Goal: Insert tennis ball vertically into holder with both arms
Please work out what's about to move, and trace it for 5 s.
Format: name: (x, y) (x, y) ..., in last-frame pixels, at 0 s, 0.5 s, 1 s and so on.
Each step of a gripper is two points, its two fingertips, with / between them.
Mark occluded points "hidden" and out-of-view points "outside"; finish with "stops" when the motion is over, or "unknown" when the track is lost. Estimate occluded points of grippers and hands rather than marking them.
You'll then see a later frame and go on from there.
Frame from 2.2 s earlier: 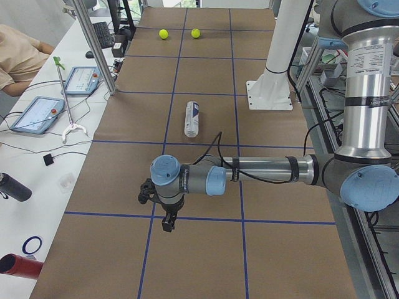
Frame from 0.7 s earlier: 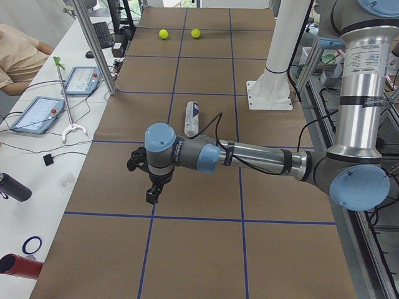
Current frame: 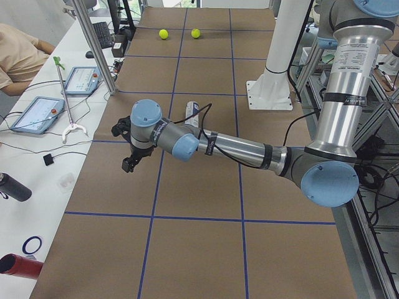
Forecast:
robot's left gripper: (131, 168)/(148, 153) (134, 139)/(151, 129) (143, 101)/(160, 98) (163, 96)/(180, 94) (173, 98)/(189, 98) (181, 97)/(196, 97) (185, 102)/(200, 103) (184, 105)/(198, 107) (186, 107)/(200, 108) (189, 108)/(203, 108) (187, 110)/(201, 111)

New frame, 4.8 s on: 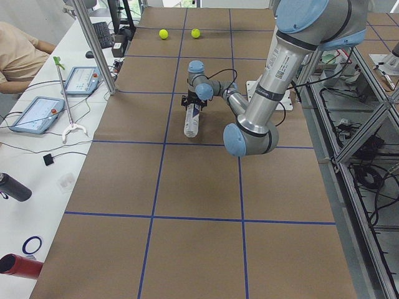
clear tennis ball can: (192, 119) (193, 110) (193, 101) (194, 92) (192, 78) (189, 64) (188, 65) (185, 72) (184, 75) stops
robot's left gripper: (187, 110)/(201, 111) (187, 111)/(200, 111) (188, 104)/(199, 105) (188, 81)/(199, 81) (188, 59)/(200, 57) (180, 46)/(191, 42) (174, 53)/(185, 48) (173, 62)/(184, 56) (176, 66)/(186, 61) stops

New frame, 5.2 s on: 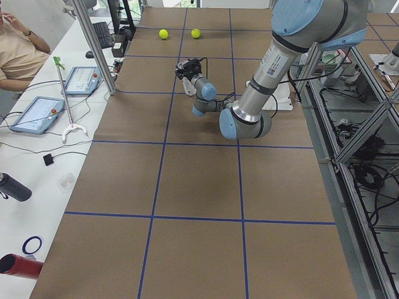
robot's right gripper: (194, 6)/(193, 2) (194, 6)/(193, 2) (194, 6)/(194, 2) (194, 7)/(194, 2) (194, 7)/(194, 3) (193, 17)/(194, 12) (194, 28)/(195, 23) (196, 33)/(196, 28) (198, 36)/(197, 31) (198, 37)/(198, 34) (193, 37)/(193, 34)

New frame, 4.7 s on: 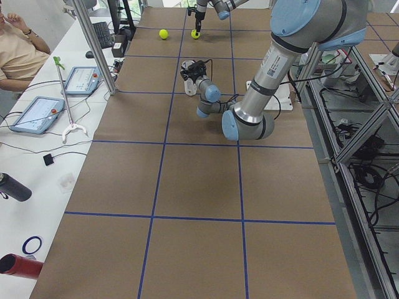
yellow tennis ball: (195, 34) (188, 32) (183, 31) (180, 32) (180, 36) (184, 44) (187, 51) (189, 68) (191, 79) (192, 88) (192, 88)
robot's right gripper: (197, 37)/(197, 34) (190, 37)/(189, 33) (182, 31)/(183, 28) (179, 33)/(182, 31) (183, 40)/(187, 38) (186, 52)/(190, 48) (188, 56)/(192, 52) (187, 57)/(193, 51) (187, 57)/(193, 51) (187, 56)/(193, 51) (184, 51)/(190, 45)

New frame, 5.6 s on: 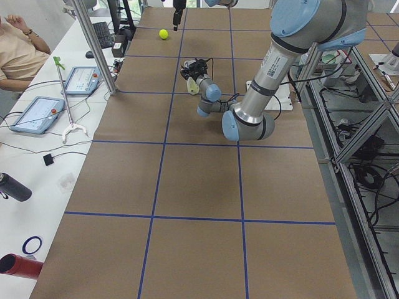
robot's right gripper: (177, 32)/(180, 26) (175, 21)/(176, 15) (170, 20)/(170, 14) (167, 24)/(167, 19) (168, 29)/(167, 23) (166, 31)/(166, 26) (165, 34)/(165, 29) (165, 36)/(165, 31) (166, 39)/(166, 34) (165, 39)/(165, 35) (160, 35)/(161, 32)

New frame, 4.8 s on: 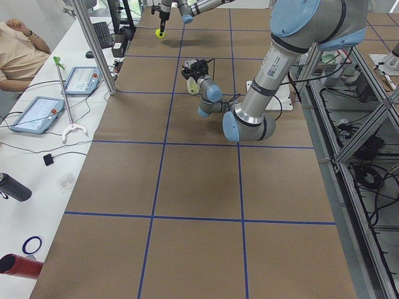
yellow tennis ball: (160, 34) (161, 28) (163, 22) (164, 18) (168, 20) (172, 23) (178, 30) (185, 38) (191, 48) (192, 61) (193, 74)
robot's right gripper: (162, 37)/(162, 33) (160, 31)/(161, 28) (161, 27)/(163, 24) (168, 20)/(169, 18) (170, 23)/(172, 21) (173, 27)/(176, 25) (180, 35)/(183, 33) (186, 41)/(189, 38) (193, 50)/(196, 46) (193, 56)/(196, 52) (192, 57)/(197, 50)

